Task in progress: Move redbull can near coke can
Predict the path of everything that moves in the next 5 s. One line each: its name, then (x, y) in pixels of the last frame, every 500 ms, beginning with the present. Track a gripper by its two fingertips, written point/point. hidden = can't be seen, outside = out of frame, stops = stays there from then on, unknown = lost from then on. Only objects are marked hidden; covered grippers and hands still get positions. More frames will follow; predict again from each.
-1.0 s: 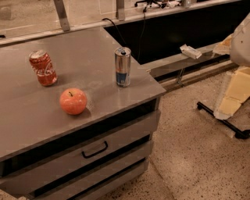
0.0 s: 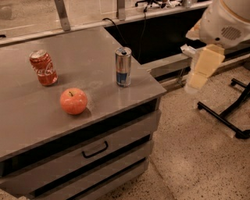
silver and blue Red Bull can: (123, 67) (123, 67) (123, 67) (123, 67) (123, 67) (123, 67) (123, 67) (123, 66) (123, 64) (123, 63) (120, 56)
robot gripper: (191, 91)/(187, 36) (164, 78)/(164, 31) (143, 71)/(145, 31) (141, 71)/(145, 31) (137, 70)/(142, 33) (129, 70)/(138, 36) (123, 70)/(132, 38) (118, 69)/(126, 44) (118, 64)/(123, 50) (117, 63)/(122, 49) (115, 57)/(120, 43)

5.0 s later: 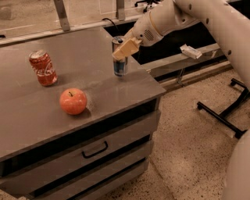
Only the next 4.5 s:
silver and blue Red Bull can: (120, 56) (109, 48) (92, 44) (77, 50) (67, 56) (64, 58) (64, 61) stops
robot gripper: (115, 57)/(120, 43) (104, 49)/(109, 34) (88, 45)/(93, 30) (74, 51)/(78, 36) (63, 57)/(68, 41) (60, 59)/(64, 41) (60, 63)/(62, 41) (73, 69)/(74, 42) (87, 74)/(87, 43) (106, 77)/(111, 49)

